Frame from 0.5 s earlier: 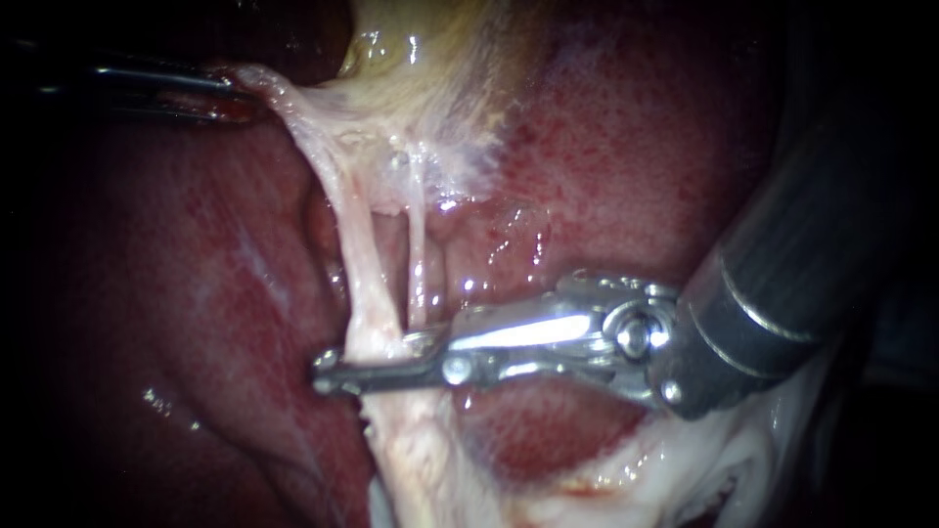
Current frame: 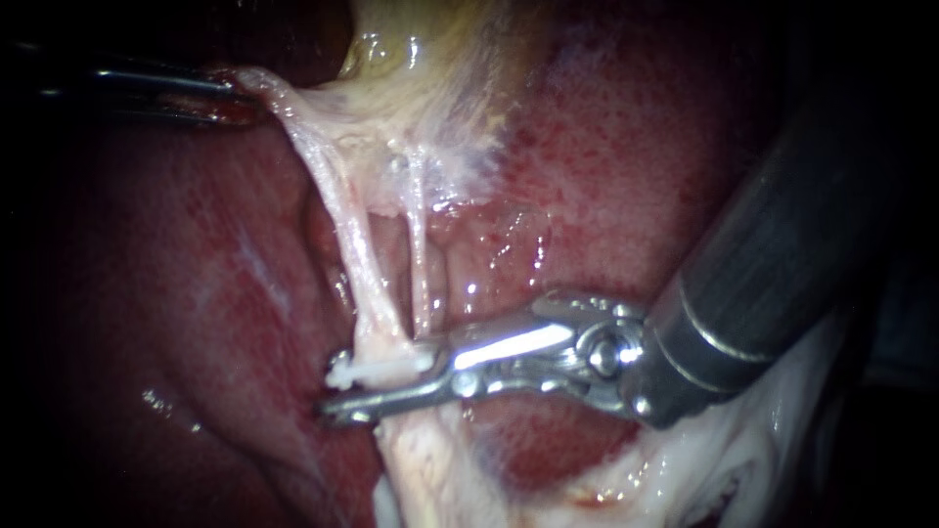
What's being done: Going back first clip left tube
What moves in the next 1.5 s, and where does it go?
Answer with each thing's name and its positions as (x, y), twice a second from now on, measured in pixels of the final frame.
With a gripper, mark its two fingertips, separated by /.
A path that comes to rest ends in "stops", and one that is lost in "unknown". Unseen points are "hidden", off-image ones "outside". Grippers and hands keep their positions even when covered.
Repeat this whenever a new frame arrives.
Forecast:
white surgical clip: (380, 368) (379, 359) (394, 370) (409, 381)
gallbladder with pale tubes: (408, 138) (408, 138) (423, 145) (437, 153)
left gripper: (254, 87)/(261, 113) (255, 87)/(263, 113) (286, 110)/(293, 136) (317, 133)/(324, 158)
right gripper: (333, 362)/(323, 414) (440, 301)/(430, 387) (514, 281)/(508, 374) (588, 261)/(585, 361)

